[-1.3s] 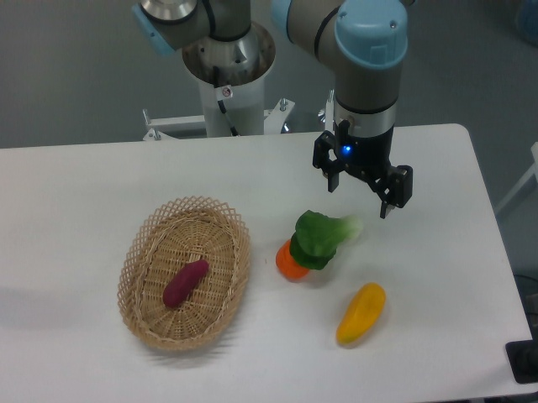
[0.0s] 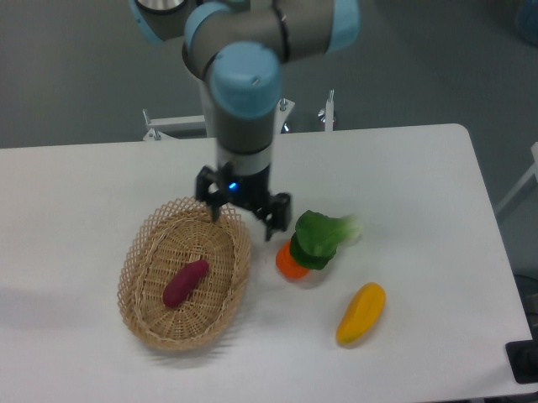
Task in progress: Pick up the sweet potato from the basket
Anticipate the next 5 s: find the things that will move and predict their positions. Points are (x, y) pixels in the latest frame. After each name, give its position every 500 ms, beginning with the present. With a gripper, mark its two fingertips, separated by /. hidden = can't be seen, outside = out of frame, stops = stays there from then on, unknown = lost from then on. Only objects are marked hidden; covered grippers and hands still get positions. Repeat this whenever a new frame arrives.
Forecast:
purple sweet potato: (186, 283) (186, 283) (186, 283) (186, 283) (186, 283) (184, 282) (194, 282) (236, 278) (312, 243) (368, 205) (389, 190)
gripper: (270, 232)/(221, 214) (211, 277)/(165, 262) (198, 291)/(158, 273) (200, 290)/(163, 270) (197, 290)/(166, 274) (189, 287)/(175, 280) (188, 286)/(176, 279) (238, 287)/(224, 280) (324, 246)/(308, 238) (389, 199)/(374, 190) (402, 194)/(386, 185)

